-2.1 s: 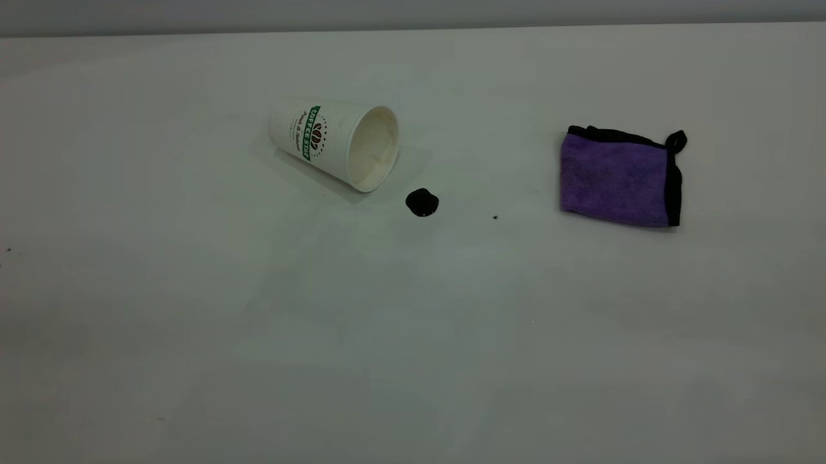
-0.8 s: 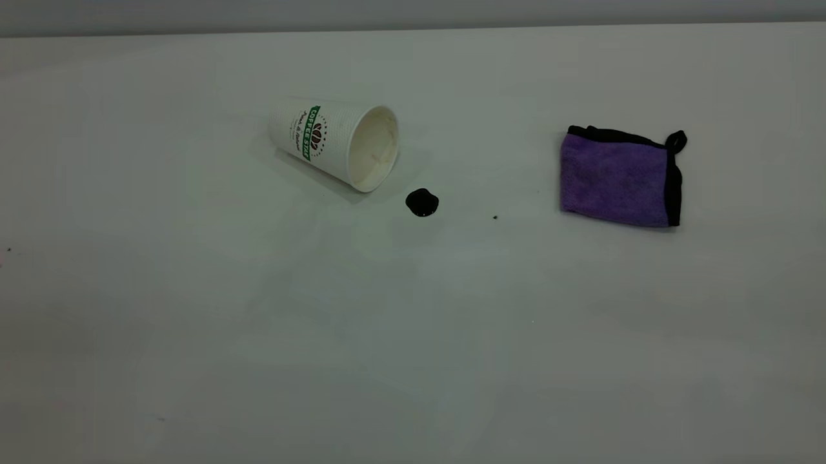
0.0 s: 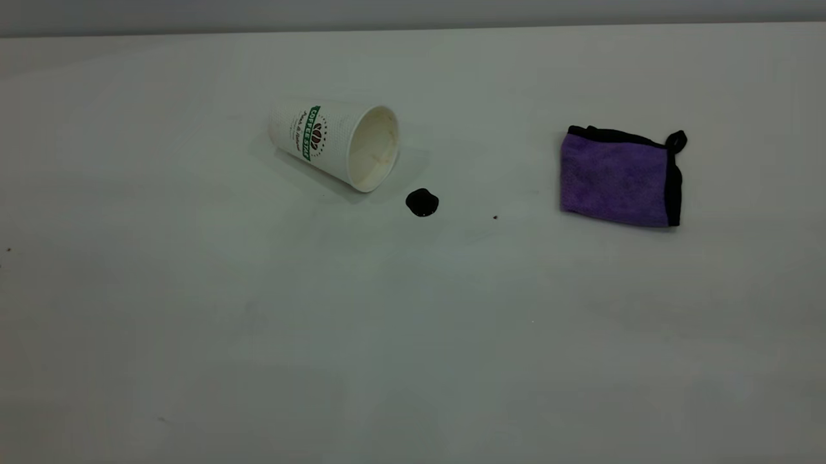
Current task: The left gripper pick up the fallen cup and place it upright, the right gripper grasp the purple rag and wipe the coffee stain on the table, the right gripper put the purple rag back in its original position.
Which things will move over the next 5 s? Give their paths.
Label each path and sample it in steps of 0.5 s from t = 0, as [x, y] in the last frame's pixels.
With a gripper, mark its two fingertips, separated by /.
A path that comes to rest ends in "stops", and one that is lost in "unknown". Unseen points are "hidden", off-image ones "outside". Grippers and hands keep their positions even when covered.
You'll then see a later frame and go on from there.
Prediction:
white paper cup: [337, 144] [337, 144] [337, 144] [337, 144] [337, 144] [337, 144] [336, 144] [310, 91] [277, 22] [261, 73] [260, 111]
robot's left gripper: outside outside [92, 25]/[159, 38] [258, 75]/[314, 105] [345, 66]/[393, 102] [336, 81]/[382, 117] [321, 96]/[362, 131] [310, 93]/[312, 94] outside [231, 33]/[231, 33] [219, 93]/[219, 93]

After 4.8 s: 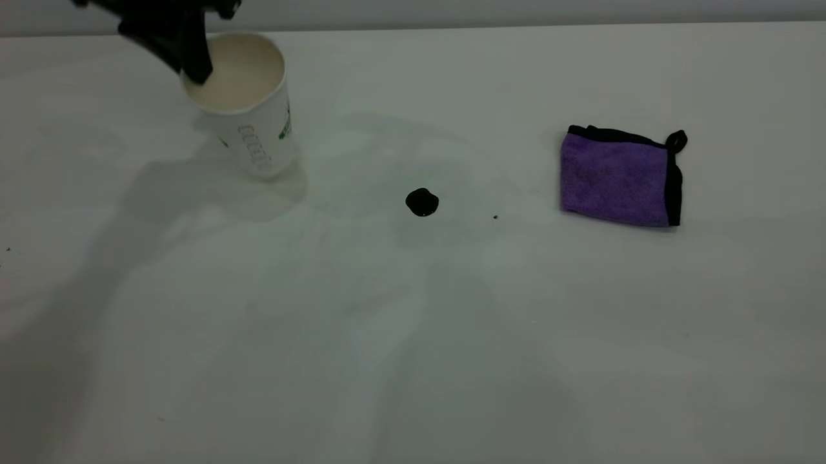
white paper cup: [245, 104] [275, 119] [275, 128] [274, 133] stops
robot's left gripper: [205, 75]/[205, 75] [237, 100]/[237, 100] [238, 110]/[239, 110] [228, 110]/[250, 109] [215, 32]/[251, 31] outside outside outside outside outside outside

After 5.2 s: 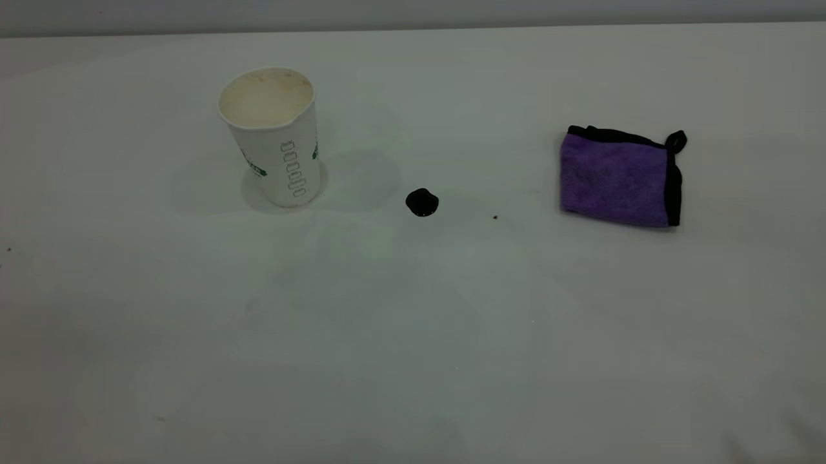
purple rag with black trim: [621, 177] [621, 177] [621, 177] [621, 177] [621, 178] [594, 178] [481, 182] [460, 180] [483, 174] [500, 172] [504, 178]
robot's right gripper: outside [806, 14]/outside [668, 93]/[715, 84] [611, 145]/[652, 134] [610, 166]/[649, 154] [603, 182]/[608, 179] [473, 169]/[476, 168] [425, 211]/[428, 209] [465, 242]/[467, 239] [475, 149]/[478, 147] [403, 221]/[406, 220]

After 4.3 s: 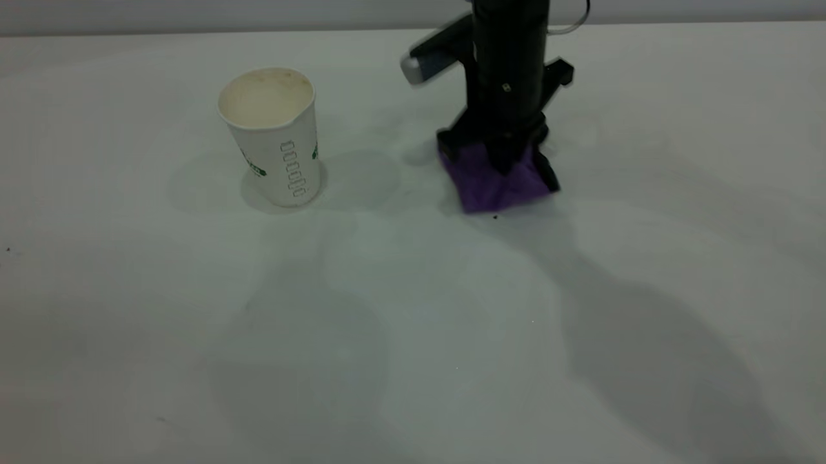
purple rag with black trim: [498, 170] [502, 176] [506, 182] [547, 179] [651, 167] [662, 174] stops
robot's right gripper: [503, 162]/[506, 160] [433, 193]/[436, 191] [397, 236]/[400, 234] [550, 177]/[554, 174] [663, 164]/[669, 163] [654, 162]/[685, 157] outside outside outside outside outside

